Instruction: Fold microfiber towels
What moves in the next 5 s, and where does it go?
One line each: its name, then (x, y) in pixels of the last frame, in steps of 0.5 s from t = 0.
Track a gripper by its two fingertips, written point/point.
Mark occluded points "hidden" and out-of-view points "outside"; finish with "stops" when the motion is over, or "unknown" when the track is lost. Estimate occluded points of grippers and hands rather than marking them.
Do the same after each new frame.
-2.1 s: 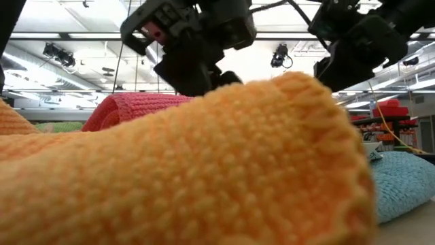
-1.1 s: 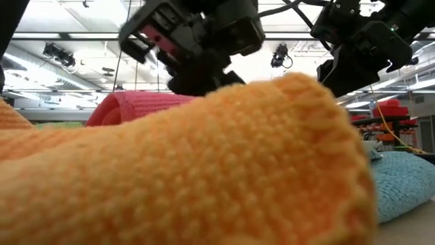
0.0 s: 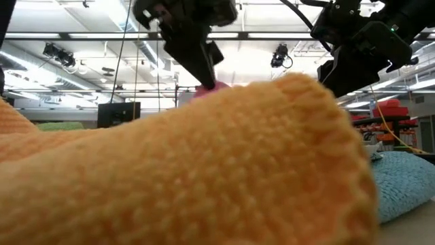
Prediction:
robot's left gripper: (215, 90)/(214, 89) (263, 125)/(264, 124) (259, 127)/(261, 127) (253, 117)/(253, 119) (250, 142)/(250, 152) (250, 144)/(248, 156) (246, 151)/(244, 166) (243, 149)/(241, 161) (241, 150)/(239, 160) (242, 148)/(242, 150) (252, 134)/(253, 135)
robot's right gripper: (310, 106)/(303, 108) (325, 102)/(316, 107) (324, 98)/(318, 102) (322, 98)/(317, 102) stops

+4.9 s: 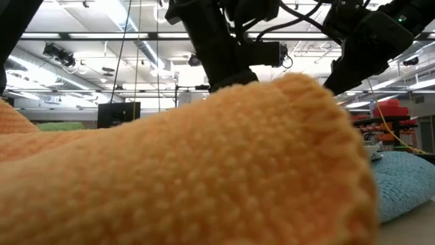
robot's left gripper: (252, 133)/(253, 134) (253, 145)/(254, 147) (250, 126)/(250, 132) (254, 135)/(256, 140) (239, 141)/(237, 147) (229, 144)/(224, 149) (222, 145)/(217, 151) (235, 134)/(231, 140) (272, 115)/(270, 118) (281, 108)/(271, 106) (261, 120)/(246, 116)
robot's right gripper: (320, 96)/(316, 101) (322, 95)/(318, 100) (323, 95)/(318, 100) (322, 119)/(324, 121) (308, 134)/(319, 145) (292, 153)/(305, 164) (289, 159)/(299, 166) (295, 155)/(295, 156) (300, 131)/(300, 132) (292, 110)/(291, 110) (284, 93)/(284, 93)

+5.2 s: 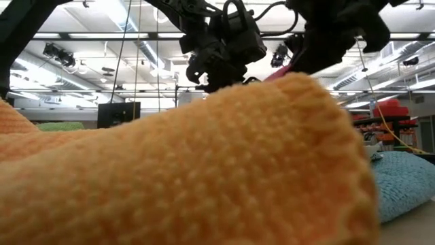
robot's left gripper: (261, 119)/(248, 116) (249, 116)/(239, 112) (252, 105)/(252, 105) (269, 97)/(269, 98) (278, 111)/(278, 112) (281, 130)/(280, 132) (267, 149)/(263, 151) (259, 153)/(250, 154) (242, 134)/(231, 130) (224, 153)/(211, 164) (244, 154)/(232, 157)
robot's right gripper: (283, 82)/(282, 82) (292, 79)/(291, 79) (298, 93)/(297, 92) (297, 90)/(297, 90) (305, 108)/(305, 108) (308, 118)/(307, 117) (318, 124)/(309, 121) (348, 133)/(327, 128) (342, 127)/(326, 123) (320, 103)/(313, 100) (323, 98)/(317, 97)

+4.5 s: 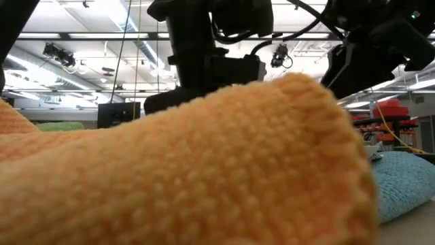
robot's left gripper: (224, 153)/(211, 164) (244, 154)/(232, 157) (233, 121)/(220, 126) (232, 152)/(215, 166) (228, 164)/(221, 170) (219, 141)/(219, 141) (223, 148)/(222, 149) (226, 148)/(213, 158) (237, 112)/(223, 120) (227, 161)/(221, 167) (225, 156)/(219, 164)
robot's right gripper: (320, 103)/(313, 100) (323, 98)/(317, 97) (326, 93)/(318, 92) (324, 92)/(318, 91) (322, 89)/(316, 89) (306, 122)/(300, 115) (308, 125)/(301, 119) (320, 126)/(313, 118) (325, 137)/(319, 126) (310, 159)/(305, 147) (298, 163)/(291, 151)

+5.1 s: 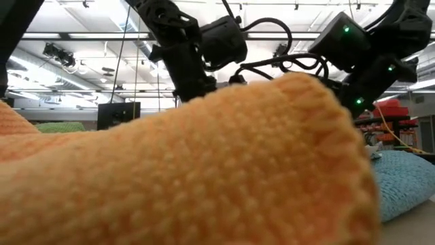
robot's left gripper: (228, 155)/(223, 162) (227, 146)/(221, 152) (252, 122)/(249, 130) (267, 135)/(272, 149) (268, 153)/(272, 171) (267, 166)/(270, 174) (254, 173)/(254, 174) (202, 175)/(200, 176) (194, 177)/(191, 179) (193, 178)/(191, 179) (192, 151)/(190, 151)
robot's right gripper: (296, 163)/(289, 151) (314, 167)/(306, 155) (328, 146)/(320, 135) (323, 127)/(317, 119) (328, 124)/(321, 117) (330, 121)/(323, 115) (314, 105)/(305, 102) (272, 140)/(262, 125) (260, 164)/(245, 142) (263, 173)/(249, 156) (256, 169)/(255, 168)

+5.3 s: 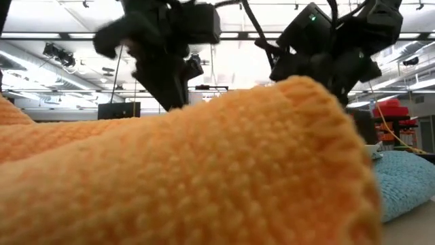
robot's left gripper: (185, 122)/(182, 122) (213, 141)/(212, 142) (208, 170)/(207, 171) (196, 165)/(195, 166) (196, 151)/(195, 152) (190, 151)/(189, 152) (198, 126)/(197, 126) (202, 153)/(202, 153) (198, 165)/(198, 165) (193, 160)/(193, 160) (191, 162)/(191, 162)
robot's right gripper: (269, 159)/(268, 159) (291, 126)/(291, 126) (282, 132)/(282, 133) (278, 132)/(278, 132) (282, 131)/(282, 131) (285, 132)/(285, 132) (284, 130)/(283, 131) (281, 127)/(280, 128) (282, 126)/(281, 126) (277, 120)/(276, 120) (266, 111)/(266, 112)

